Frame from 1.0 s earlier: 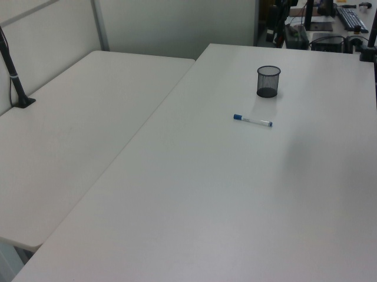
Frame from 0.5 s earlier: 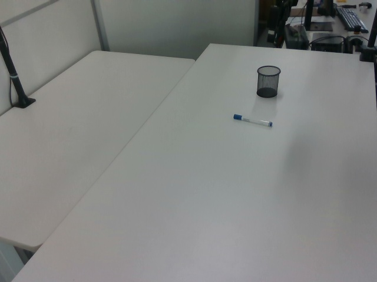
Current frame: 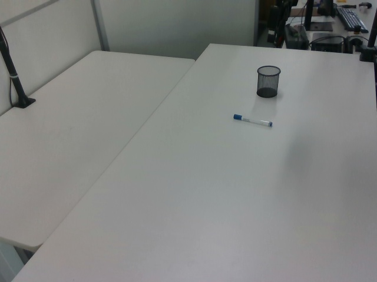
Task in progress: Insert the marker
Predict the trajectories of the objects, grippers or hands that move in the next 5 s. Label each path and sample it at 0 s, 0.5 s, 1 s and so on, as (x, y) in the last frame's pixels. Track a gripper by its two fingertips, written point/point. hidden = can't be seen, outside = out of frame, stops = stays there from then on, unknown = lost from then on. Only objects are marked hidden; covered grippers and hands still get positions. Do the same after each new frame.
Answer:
white marker with blue cap: (253, 120) (253, 120) (253, 120) (253, 120) (253, 120) (253, 120) (250, 101) (253, 70) (259, 50) (259, 56) (260, 66)
gripper: (280, 34)/(271, 42) (280, 35)/(275, 45) (275, 58)/(272, 71) (266, 78)/(261, 91) (254, 101)/(247, 112) (248, 114)/(244, 121) (245, 112)/(244, 115) (249, 58)/(247, 60) (256, 42)/(254, 44) (255, 50)/(253, 52) (256, 58)/(253, 61)

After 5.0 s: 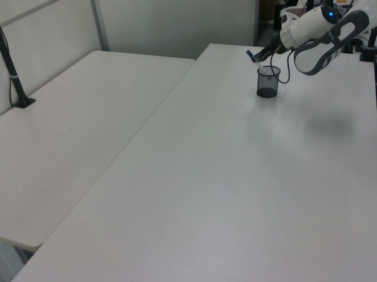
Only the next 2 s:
white marker with blue cap: (259, 65) (267, 76) stops
gripper: (256, 58)/(253, 61) (262, 43)/(251, 54) (272, 33)/(261, 44) (283, 29)/(273, 38) (290, 34)/(279, 43)

